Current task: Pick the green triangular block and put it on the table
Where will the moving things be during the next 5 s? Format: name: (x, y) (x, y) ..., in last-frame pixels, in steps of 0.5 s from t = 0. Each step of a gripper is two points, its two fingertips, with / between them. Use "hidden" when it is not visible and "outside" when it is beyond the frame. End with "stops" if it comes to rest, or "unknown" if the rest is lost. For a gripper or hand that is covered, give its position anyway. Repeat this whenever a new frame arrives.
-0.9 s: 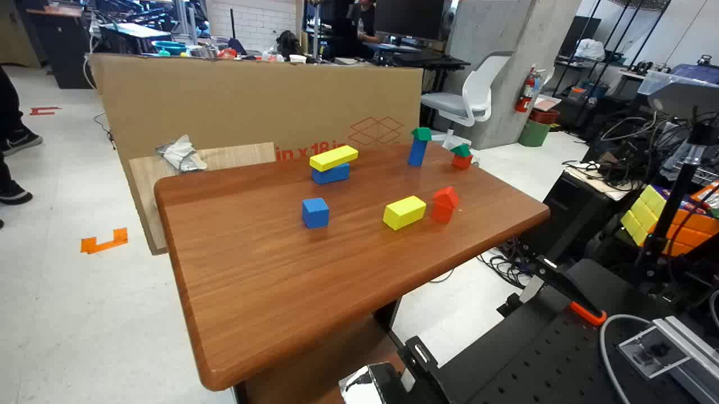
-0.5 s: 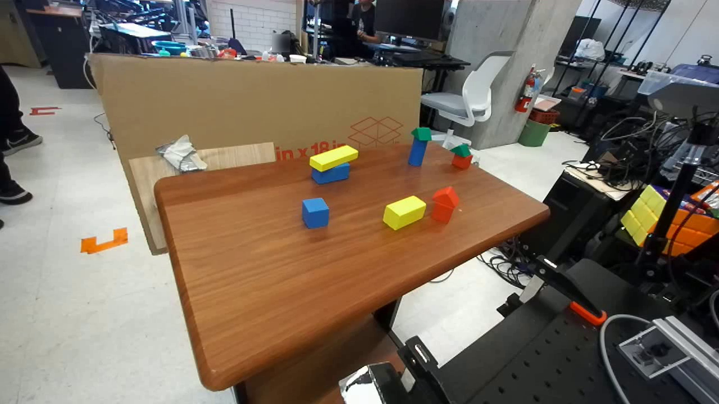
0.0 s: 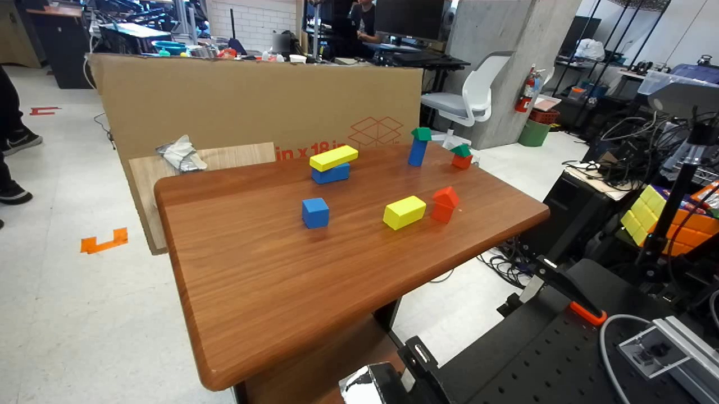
gripper: outside outside outside (496, 23)/(457, 17) (470, 67)/(433, 65) (461, 94)/(425, 95) (445, 113)/(409, 117) (438, 123)/(403, 128) (429, 132)/(409, 135) (425, 133)/(413, 135) (428, 130)/(416, 132)

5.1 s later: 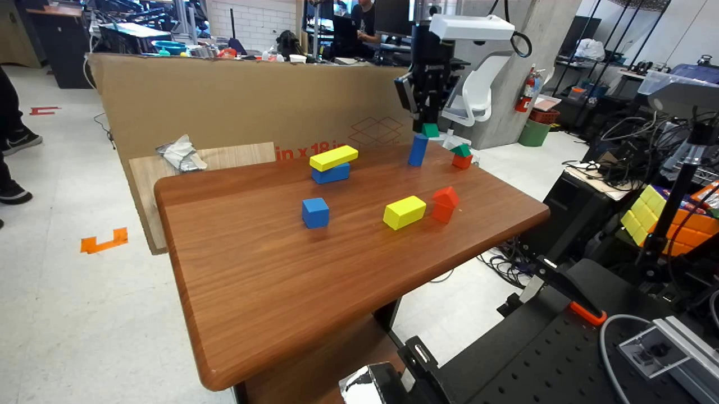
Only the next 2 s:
green triangular block: (429, 130) (442, 146) (443, 156) (443, 166) (444, 173)
gripper: (431, 130)/(418, 132) (443, 145)/(431, 148) (450, 164)/(438, 167) (446, 169)/(434, 173) (449, 157)/(422, 167)

